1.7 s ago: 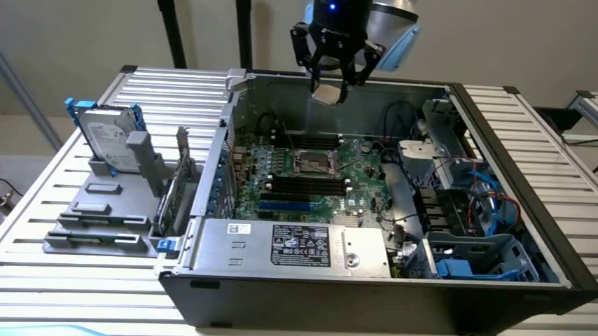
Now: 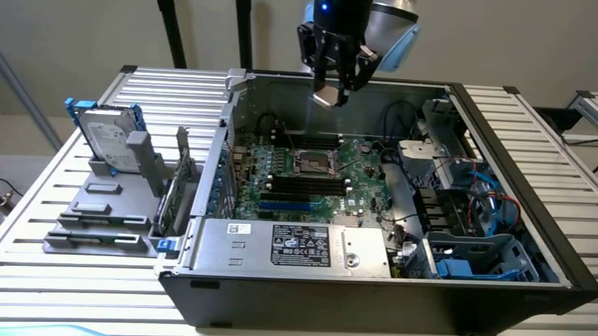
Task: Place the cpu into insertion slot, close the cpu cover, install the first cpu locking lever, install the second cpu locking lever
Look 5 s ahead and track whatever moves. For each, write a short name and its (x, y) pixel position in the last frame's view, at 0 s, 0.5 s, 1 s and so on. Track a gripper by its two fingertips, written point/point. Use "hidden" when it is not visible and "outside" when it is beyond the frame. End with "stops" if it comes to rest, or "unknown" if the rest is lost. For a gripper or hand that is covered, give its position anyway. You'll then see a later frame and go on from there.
square silver CPU: (328, 96) (328, 97) (328, 98) (328, 99) (329, 100) (330, 101) (330, 103) (331, 104) (332, 106) (331, 109) (329, 112)
gripper: (340, 103)/(320, 92) (340, 105)/(321, 92) (339, 106)/(322, 92) (339, 107)/(324, 93) (338, 108)/(325, 94) (337, 110)/(326, 95) (336, 111)/(327, 96) (335, 113)/(328, 98) (334, 115)/(329, 99) (332, 117)/(330, 101) (330, 120)/(328, 105)

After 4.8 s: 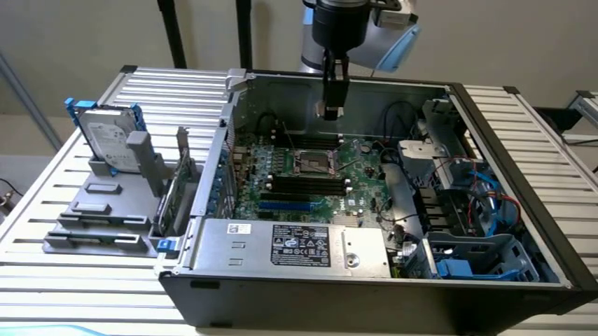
square silver CPU: (330, 110) (328, 114) (327, 119) (325, 123) (324, 128) (323, 133) (322, 137) (321, 140) (320, 143) (319, 146) (318, 148)
gripper: (330, 118)/(329, 103) (329, 122)/(327, 107) (326, 126)/(324, 111) (324, 131)/(322, 115) (323, 135)/(322, 119) (322, 139)/(321, 123) (321, 143)/(320, 127) (321, 146)/(319, 131) (320, 150)/(319, 134) (319, 153)/(318, 138) (319, 157)/(318, 141)

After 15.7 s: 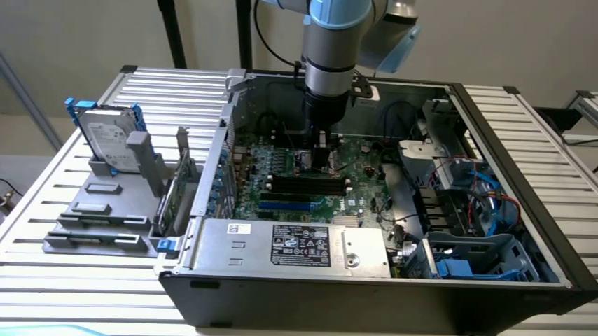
gripper: (315, 173)/(314, 153) (315, 168)/(314, 148) (310, 164)/(310, 149) (300, 160)/(300, 152) (296, 156)/(296, 155) (296, 155)/(296, 155) (296, 155)/(296, 155) (295, 155)/(295, 155) (300, 155)/(300, 155) (311, 152)/(311, 151) (324, 146)/(324, 146)

